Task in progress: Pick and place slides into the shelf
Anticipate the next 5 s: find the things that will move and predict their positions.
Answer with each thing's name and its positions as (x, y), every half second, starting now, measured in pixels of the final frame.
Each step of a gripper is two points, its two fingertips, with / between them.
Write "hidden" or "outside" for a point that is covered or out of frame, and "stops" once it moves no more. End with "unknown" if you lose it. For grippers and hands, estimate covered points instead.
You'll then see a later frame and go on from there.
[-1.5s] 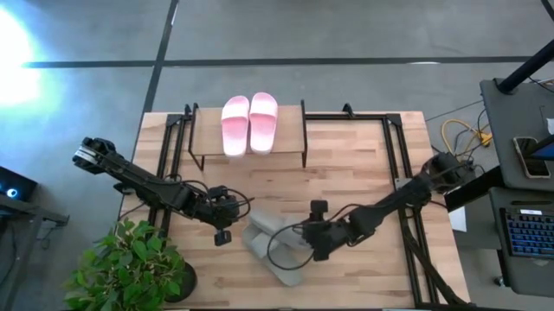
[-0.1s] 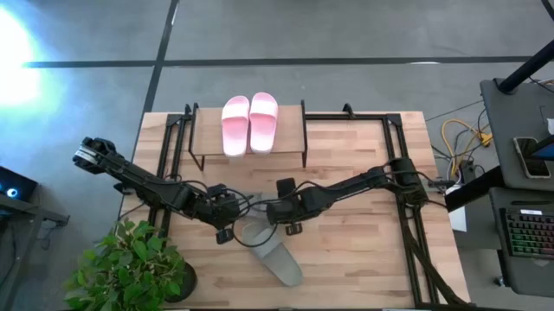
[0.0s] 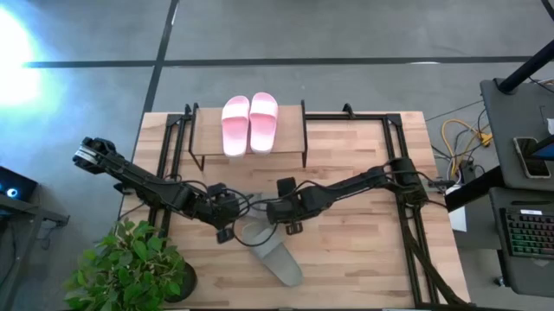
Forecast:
gray slide sandal: (267, 207) (266, 206) (265, 206) (262, 205) (260, 204) (260, 204) (254, 204) (244, 202) (242, 201) (235, 198) (231, 194)
robot's left gripper: (239, 215)/(239, 215) (237, 205)/(237, 205) (237, 199)/(237, 199) (233, 208)/(233, 208) (237, 225)/(237, 225) (235, 217)/(235, 217) (233, 212)/(233, 212) (234, 216)/(234, 217) (233, 218)/(233, 218) (231, 224)/(231, 224) (233, 227)/(233, 227)
robot's right gripper: (283, 211)/(281, 199) (276, 200)/(280, 185) (288, 191)/(295, 181) (293, 191)/(300, 181) (311, 202)/(317, 194) (300, 207)/(300, 207) (281, 210)/(281, 210) (253, 189)/(253, 189) (269, 202)/(269, 202) (251, 190)/(251, 190) (253, 189)/(253, 189)

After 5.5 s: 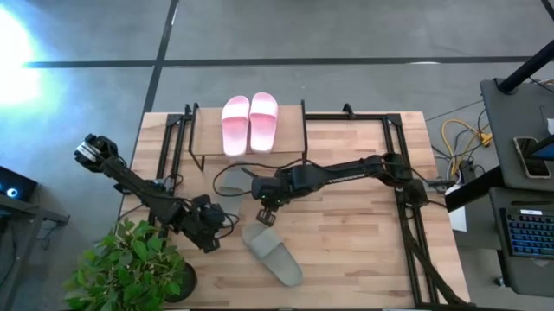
gray slide sandal: (232, 193) (232, 193) (232, 193) (234, 180) (235, 158) (235, 153) stops
robot's left gripper: (224, 226)/(224, 226) (226, 234)/(226, 234) (224, 233)/(224, 234) (234, 214)/(234, 215) (238, 189)/(238, 190) (245, 187)/(245, 187) (236, 230)/(236, 230) (242, 249)/(242, 249) (262, 232)/(262, 232) (245, 235)/(245, 235) (242, 245)/(242, 246)
robot's right gripper: (265, 202)/(265, 202) (289, 169)/(289, 169) (307, 175)/(307, 175) (305, 175)/(305, 175) (303, 174)/(303, 174) (306, 174)/(306, 174) (309, 194)/(309, 194) (327, 238)/(327, 238) (322, 240)/(322, 240) (317, 240)/(317, 240) (294, 254)/(294, 254)

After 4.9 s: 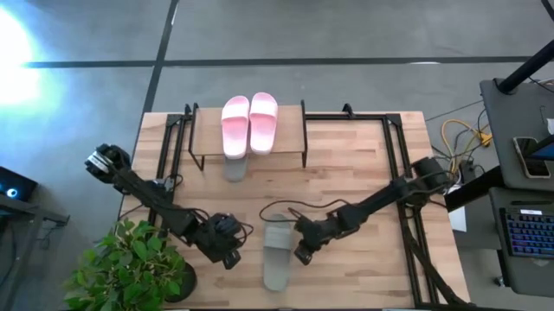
gray slide sandal: (277, 252) (261, 242) (260, 242) (260, 241) (260, 237) (260, 221) (261, 181) (266, 154) stops
robot's left gripper: (242, 245)/(242, 245) (238, 245)/(238, 246) (231, 245)/(231, 245) (227, 237)/(227, 238) (227, 238)/(227, 239) (222, 244)/(222, 245) (221, 244)/(221, 245) (222, 242)/(222, 243) (222, 239)/(222, 240) (233, 232)/(233, 233) (243, 194)/(243, 195)
robot's right gripper: (297, 252)/(297, 252) (276, 240)/(276, 240) (284, 266)/(284, 266) (265, 287)/(265, 287) (261, 279)/(261, 279) (254, 264)/(254, 264) (254, 214)/(254, 214) (259, 185)/(259, 185) (253, 194)/(253, 194) (253, 216)/(253, 216) (256, 200)/(256, 200)

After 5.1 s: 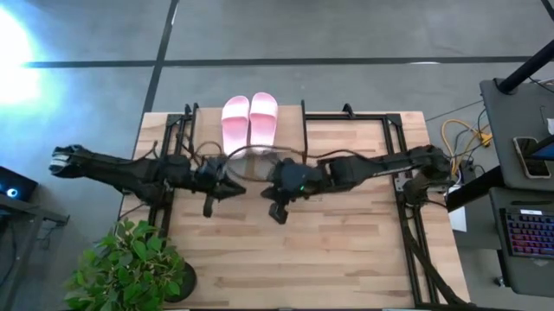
robot's left gripper: (242, 187)/(242, 187) (246, 158)/(246, 159) (218, 150)/(218, 151) (200, 156)/(200, 157) (210, 172)/(210, 172) (208, 176)/(208, 176) (214, 182)/(214, 182) stops
robot's right gripper: (261, 195)/(261, 195) (301, 158)/(301, 158) (325, 145)/(325, 145) (324, 160)/(324, 160) (330, 179)/(330, 179) (332, 200)/(332, 200) (331, 188)/(331, 188) (344, 183)/(344, 183) (351, 192)/(351, 192) (361, 194)/(361, 194) (359, 193)/(359, 193)

